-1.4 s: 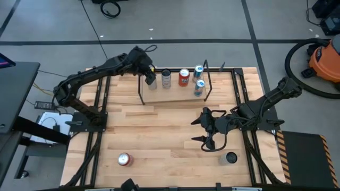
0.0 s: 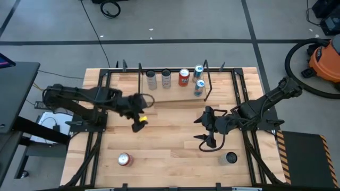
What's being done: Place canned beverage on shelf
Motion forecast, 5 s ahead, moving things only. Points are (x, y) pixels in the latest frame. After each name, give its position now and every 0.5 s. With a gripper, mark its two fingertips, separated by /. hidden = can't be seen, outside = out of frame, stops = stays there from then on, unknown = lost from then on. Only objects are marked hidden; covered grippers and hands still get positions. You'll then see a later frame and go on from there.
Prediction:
robot's left gripper: (144, 113)/(148, 123) (134, 130)/(140, 139) (127, 144)/(134, 153) (121, 150)/(129, 158) (119, 155)/(128, 164) (120, 155)/(128, 164) (122, 157)/(130, 165) (122, 157)/(130, 165) (130, 151)/(137, 159) (142, 136)/(148, 145) (153, 122)/(158, 130)

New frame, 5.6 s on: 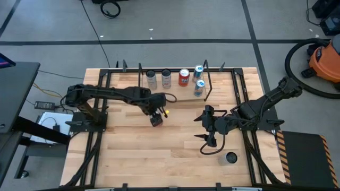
red soda can: (158, 119) (160, 119) (163, 118) (176, 119) (181, 120) (182, 119) (182, 118) (183, 116) (183, 113) (183, 111) (183, 108)
robot's left gripper: (154, 111)/(159, 119) (154, 110)/(158, 118) (156, 105)/(159, 114) (154, 98)/(158, 107) (154, 102)/(157, 111) (156, 104)/(157, 114) (154, 104)/(155, 114) stops
robot's right gripper: (194, 136)/(194, 121) (194, 134)/(194, 120) (194, 133)/(194, 119) (194, 132)/(194, 118) (190, 133)/(192, 120) (190, 127)/(196, 115) (190, 124)/(195, 113) (186, 128)/(191, 117) (186, 126)/(189, 114) (189, 120)/(193, 108) (186, 117)/(190, 106)

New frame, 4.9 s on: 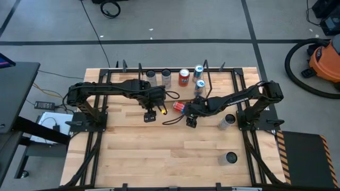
robot's left gripper: (153, 105)/(154, 115) (153, 105)/(154, 115) (153, 105)/(154, 115) (153, 105)/(154, 115) (151, 105)/(151, 115) (145, 106)/(146, 116) (150, 108)/(151, 118) (151, 107)/(152, 117) (152, 105)/(153, 114) (163, 102)/(164, 111) (165, 99)/(167, 109)
robot's right gripper: (187, 117)/(191, 106) (187, 117)/(192, 106) (185, 116)/(190, 106) (186, 117)/(190, 109) (188, 118)/(191, 110) (188, 113)/(190, 103) (195, 113)/(196, 103) stops

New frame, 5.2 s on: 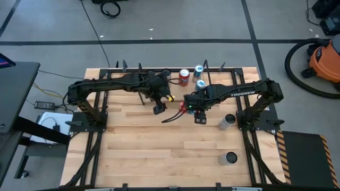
red soda can: (189, 108) (188, 108) (188, 108) (186, 108) (185, 111) (184, 112) (182, 111) stops
robot's left gripper: (164, 97)/(167, 109) (167, 96)/(169, 108) (171, 94)/(175, 106) (175, 100)/(176, 113) (180, 103)/(178, 116) (181, 105)/(179, 118) (182, 106)/(181, 118) stops
robot's right gripper: (197, 114)/(198, 104) (196, 114)/(197, 104) (197, 113)/(196, 103) (196, 114)/(194, 103) (194, 116)/(193, 106) (193, 117)/(192, 107) (190, 115)/(189, 104) stops

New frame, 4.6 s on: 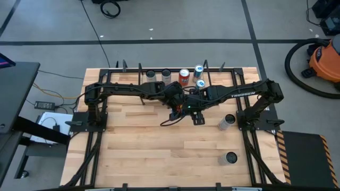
red soda can: (181, 110) (181, 111) (180, 112) (179, 112) (179, 112) (180, 112) (185, 107) (190, 100) (181, 94) (168, 88) (155, 82)
robot's left gripper: (183, 105)/(184, 117) (183, 106)/(184, 117) (182, 111)/(181, 121) (181, 113)/(180, 123) (181, 114)/(180, 122) (179, 112)/(179, 120) (179, 103)/(180, 111) (191, 95)/(193, 104) (185, 95)/(188, 104) (180, 92)/(182, 102) (153, 78)/(158, 89)
robot's right gripper: (191, 115)/(190, 104) (191, 115)/(190, 104) (189, 116)/(188, 105) (186, 116)/(184, 106) (186, 115)/(184, 105) (186, 114)/(184, 102) (191, 99)/(193, 85) (200, 93)/(202, 78) (200, 95)/(202, 80) (197, 95)/(199, 81) (189, 95)/(191, 81)

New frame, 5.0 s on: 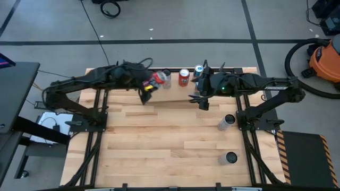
red soda can: (155, 82) (154, 87) (155, 92) (162, 92) (165, 91) (172, 93) (176, 94) (178, 94) stops
robot's left gripper: (153, 78)/(158, 89) (144, 83)/(150, 93) (154, 86)/(159, 95) (161, 88)/(166, 97) (165, 87)/(170, 95) (173, 88)/(178, 96) (175, 89)/(179, 98) (179, 89)/(183, 99) stops
robot's right gripper: (189, 95)/(191, 81) (184, 96)/(187, 82) (184, 95)/(187, 81) (183, 94)/(186, 80) (182, 94)/(186, 80) (181, 94)/(185, 81) (178, 94)/(181, 82) (176, 96)/(178, 84) (177, 97)/(179, 87) (178, 99)/(180, 88) (178, 99)/(180, 88)

